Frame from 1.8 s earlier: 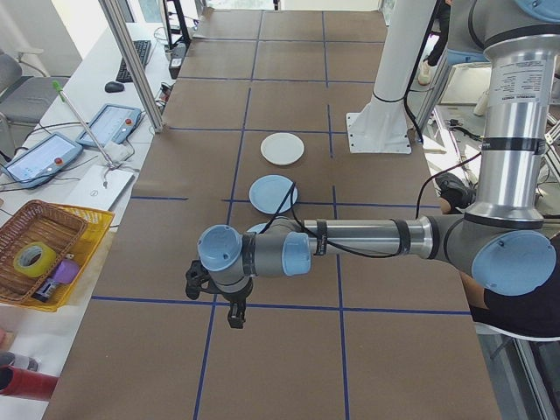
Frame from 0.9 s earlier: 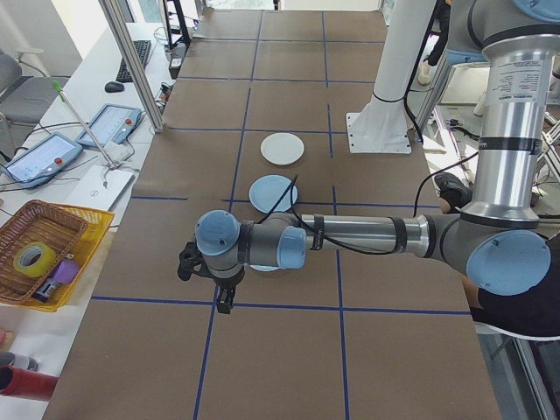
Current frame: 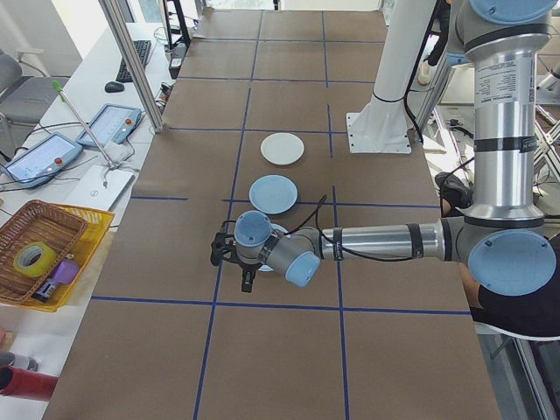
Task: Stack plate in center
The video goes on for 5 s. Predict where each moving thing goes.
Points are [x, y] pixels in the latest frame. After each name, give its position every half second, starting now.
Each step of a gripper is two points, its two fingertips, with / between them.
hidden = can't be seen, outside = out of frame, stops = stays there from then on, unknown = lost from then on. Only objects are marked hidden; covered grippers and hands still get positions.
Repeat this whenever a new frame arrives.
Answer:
light blue plate: [267, 247] [267, 247] [267, 247] [268, 246] [271, 243] [274, 240] [272, 236] [271, 218] [270, 193] stops
gripper: [246, 292]/[248, 285] [256, 292]/[257, 286] [259, 288]/[260, 282] [261, 284]/[263, 278] [263, 281]/[265, 276] [265, 278]/[267, 274] [262, 279]/[264, 275] [263, 262]/[264, 257] [266, 230]/[267, 226] [269, 227]/[270, 222] [272, 223]/[273, 218]

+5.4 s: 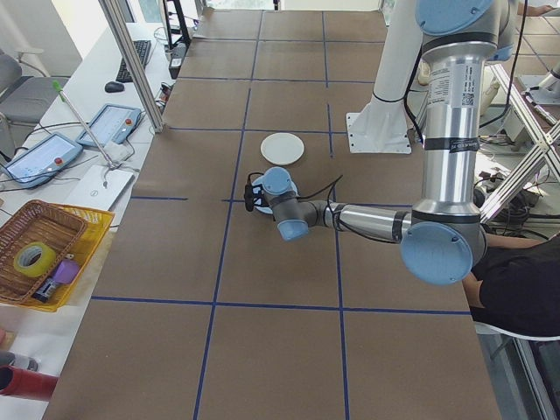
white plate: [282, 149] [282, 149] [282, 149] [282, 149] [282, 149] [282, 147] [281, 144] [281, 140] [277, 152] [271, 170] [271, 182]
gripper: [275, 220]/[276, 215] [273, 204]/[274, 198] [276, 188]/[277, 182] [282, 172]/[282, 166] [285, 166]/[285, 161] [285, 167]/[285, 163] [285, 163]/[285, 159] [284, 159]/[284, 155] [279, 171]/[279, 167] [271, 190]/[272, 186] [271, 203]/[272, 198]

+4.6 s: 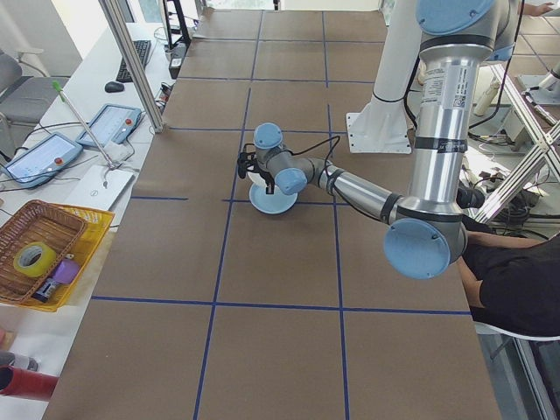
white plate: [270, 173] [272, 184] [273, 192] stops
gripper: [270, 194]/[270, 190] [272, 205]/[273, 200] [270, 210]/[271, 204] [255, 233]/[257, 227] [238, 259]/[240, 253] [220, 286]/[224, 280] [225, 299]/[228, 293] [234, 309]/[236, 303] [241, 319]/[243, 313] stops

